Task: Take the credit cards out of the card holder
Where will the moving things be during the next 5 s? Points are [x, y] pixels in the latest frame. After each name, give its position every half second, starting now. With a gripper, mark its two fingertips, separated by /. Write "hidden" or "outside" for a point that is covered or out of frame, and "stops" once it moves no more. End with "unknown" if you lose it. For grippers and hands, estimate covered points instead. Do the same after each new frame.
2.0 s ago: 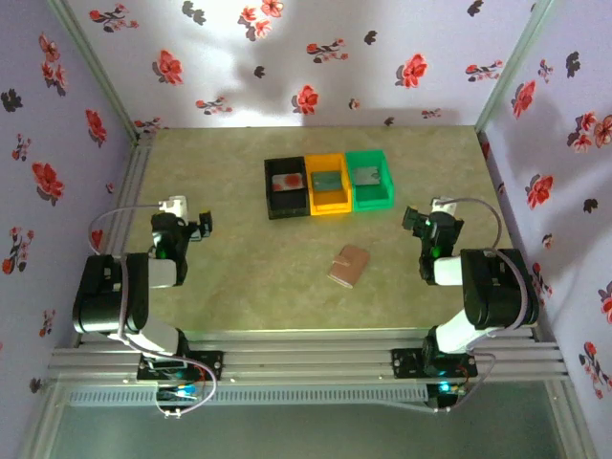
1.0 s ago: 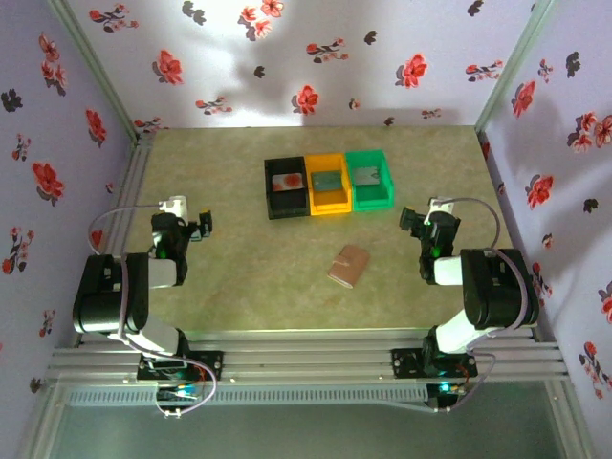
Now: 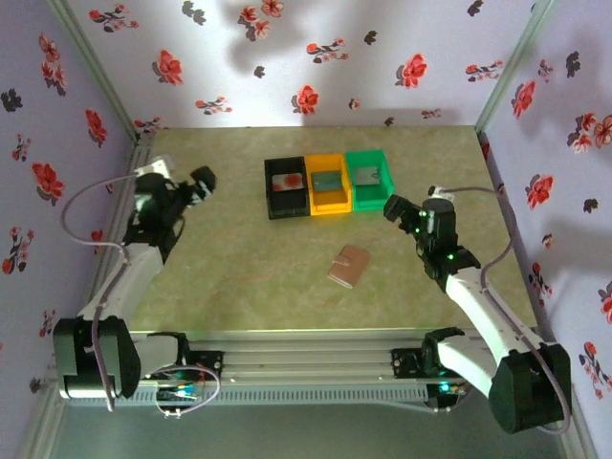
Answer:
robot's left gripper: [180, 184]/[207, 170] [271, 208]/[301, 217] [306, 228]/[325, 251] [328, 248]/[338, 274] [340, 242]/[342, 271] [348, 247]/[347, 267] [351, 254]/[349, 270] [349, 258]/[348, 269] [349, 261]/[348, 266] [346, 261]/[346, 263] [338, 251]/[338, 252]
robot's right gripper: [395, 200]/[424, 213] [375, 218]/[405, 227] [371, 221]/[401, 230] [370, 220]/[400, 229] [378, 218]/[407, 227] [388, 216]/[418, 226] [389, 216]/[418, 226] [389, 215]/[418, 225] [389, 215]/[418, 225] [389, 215]/[418, 225] [386, 217]/[414, 228]

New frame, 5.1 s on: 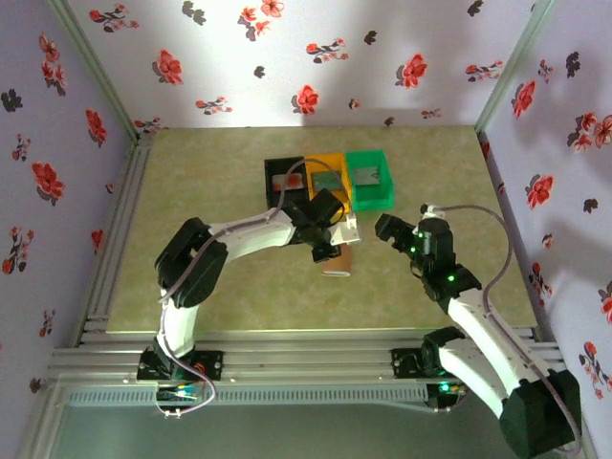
brown card holder: [338, 258] [339, 260] [338, 263] [338, 263] [339, 262] [342, 261] [340, 262] [339, 262] [338, 261] [326, 263] [310, 267]
robot's left gripper: [338, 251]/[338, 252] [339, 252]/[339, 252] [343, 246]/[343, 246] [329, 252]/[333, 263] [332, 254]/[336, 265] [337, 257]/[338, 261] [336, 258]/[337, 260] [333, 250]/[334, 251] [335, 237]/[335, 238] [312, 249]/[312, 249] [286, 250]/[286, 251]
robot's right gripper: [385, 218]/[411, 230] [362, 237]/[378, 249] [354, 239]/[368, 250] [373, 236]/[392, 248] [375, 235]/[394, 247] [375, 234]/[393, 246] [370, 237]/[387, 248] [363, 236]/[379, 248] [361, 234]/[375, 245] [358, 236]/[368, 244] [339, 241]/[348, 246]

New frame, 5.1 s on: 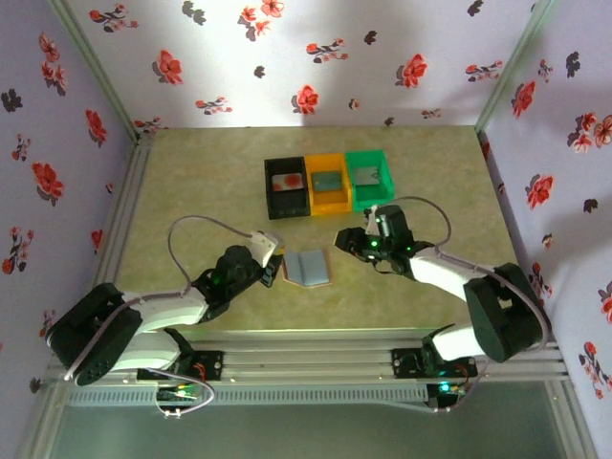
brown card holder: [307, 268] [294, 266] [294, 266] [293, 266] [292, 266] [292, 267] [292, 267] [292, 267] [291, 267] [288, 268] [286, 269]
robot's left gripper: [281, 249]/[282, 249] [259, 238]/[273, 243] [250, 225]/[272, 229] [256, 237]/[278, 239] [253, 246]/[276, 245] [253, 253]/[275, 251] [253, 257]/[274, 254] [254, 258]/[275, 255] [255, 258]/[275, 254] [255, 257]/[275, 254] [247, 260]/[266, 254]
robot's right gripper: [336, 241]/[344, 246] [322, 245]/[331, 249] [313, 252]/[322, 255] [307, 254]/[316, 256] [307, 255]/[316, 257] [303, 255]/[312, 258] [307, 255]/[317, 257] [304, 256]/[313, 258] [307, 260]/[318, 262] [302, 258]/[310, 259] [291, 253]/[299, 255]

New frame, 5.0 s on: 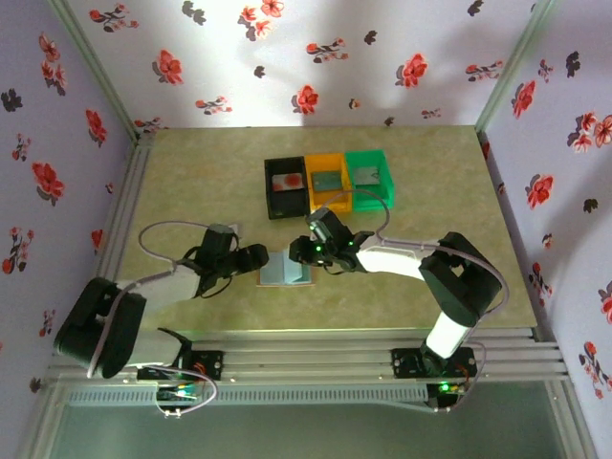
robot's left gripper: [247, 260]/[266, 254] [234, 249]/[252, 241] [227, 248]/[246, 240] [223, 247]/[243, 238] [224, 250]/[244, 241] [239, 258]/[257, 253] [247, 267]/[266, 263] [248, 273]/[268, 270] stops
robot's right gripper: [292, 254]/[299, 255] [275, 253]/[282, 254] [271, 255]/[278, 257] [273, 256]/[280, 257] [268, 262]/[274, 263] [271, 260]/[277, 261] [279, 252]/[286, 253] [279, 255]/[286, 257] [281, 261]/[288, 262] stops

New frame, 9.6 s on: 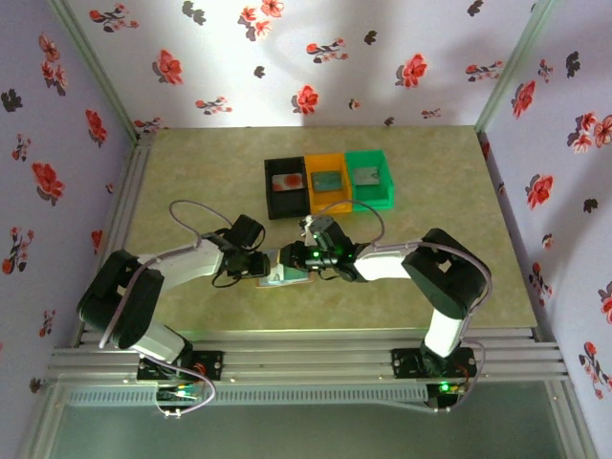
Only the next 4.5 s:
white credit card: [275, 266] [275, 266] [277, 265] [284, 263] [294, 256] [300, 251] stops
robot's left gripper: [252, 273]/[265, 271] [252, 273]/[265, 271] [252, 273]/[265, 271] [252, 273]/[265, 271] [252, 272]/[269, 270] [241, 234]/[259, 231] [272, 243]/[284, 241] [290, 241]/[298, 242] stops
robot's right gripper: [279, 259]/[283, 260] [279, 261]/[281, 261] [283, 261]/[283, 261] [291, 257]/[291, 257] [302, 252]/[302, 252] [310, 246]/[310, 246] stops

